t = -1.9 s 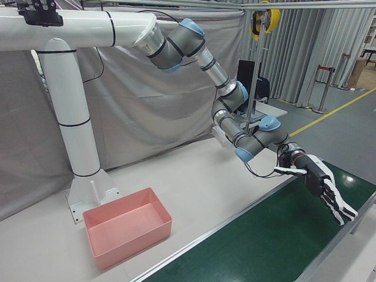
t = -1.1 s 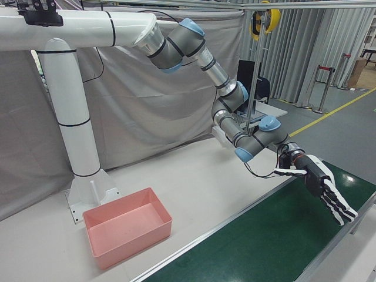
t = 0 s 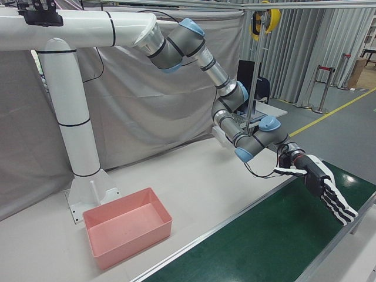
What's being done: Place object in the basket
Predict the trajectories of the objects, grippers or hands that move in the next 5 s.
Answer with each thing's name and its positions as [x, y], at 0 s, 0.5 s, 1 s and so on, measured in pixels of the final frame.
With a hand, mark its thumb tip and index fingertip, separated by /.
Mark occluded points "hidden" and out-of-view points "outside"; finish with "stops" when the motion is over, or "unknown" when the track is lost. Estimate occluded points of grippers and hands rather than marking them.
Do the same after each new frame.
plastic bottle with yellow cap: hidden [153, 281] [162, 281] [171, 281] [180, 281] [188, 281] [197, 278] [205, 275] [212, 270] [219, 266] [225, 262]
five-fingered robot hand: [274, 170]/[345, 224] [273, 171]/[344, 226] [267, 176]/[336, 232] [261, 182]/[329, 239] [247, 188]/[314, 250] [234, 195]/[301, 261] [227, 204]/[296, 271] [221, 212]/[292, 280] [211, 218]/[276, 281] [201, 222]/[257, 281] [197, 225]/[243, 281]

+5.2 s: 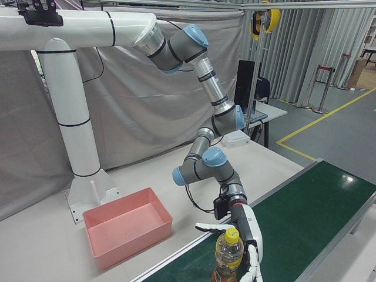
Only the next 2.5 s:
plastic bottle with yellow cap: [227, 260] [222, 246] [216, 231] [195, 199] [171, 200] [146, 201]
five-fingered robot hand: [196, 226]/[237, 281] [196, 230]/[224, 263] [196, 233]/[210, 244] [178, 200]/[188, 210] [155, 194]/[162, 213] [132, 188]/[137, 215]

